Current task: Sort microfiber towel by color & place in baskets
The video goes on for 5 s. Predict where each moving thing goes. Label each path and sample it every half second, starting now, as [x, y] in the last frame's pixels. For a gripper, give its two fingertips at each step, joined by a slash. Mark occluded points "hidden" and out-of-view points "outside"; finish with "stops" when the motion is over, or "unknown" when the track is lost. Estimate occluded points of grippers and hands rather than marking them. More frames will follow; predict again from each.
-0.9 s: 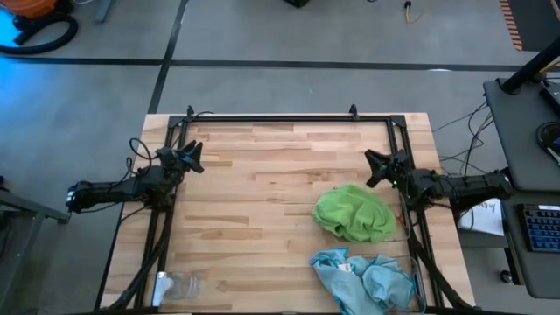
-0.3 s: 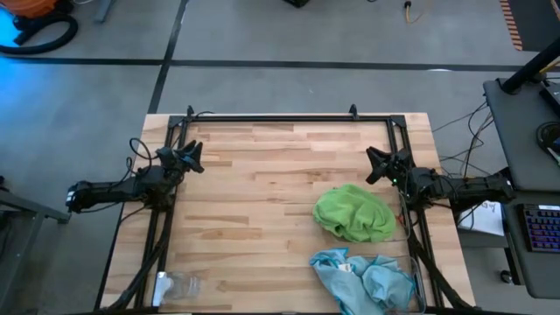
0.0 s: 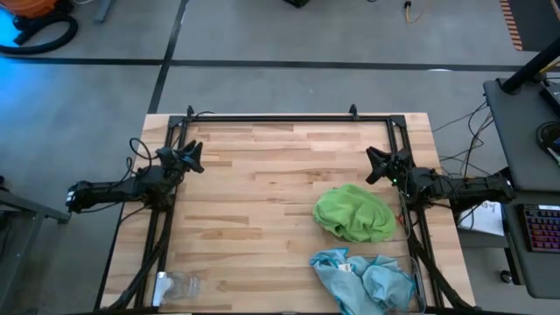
robot's left gripper: [196, 141]/[202, 143] [196, 141]/[202, 143] [196, 141]/[203, 144] [189, 134]/[196, 137] [187, 134]/[195, 137] [190, 140]/[198, 142] stops

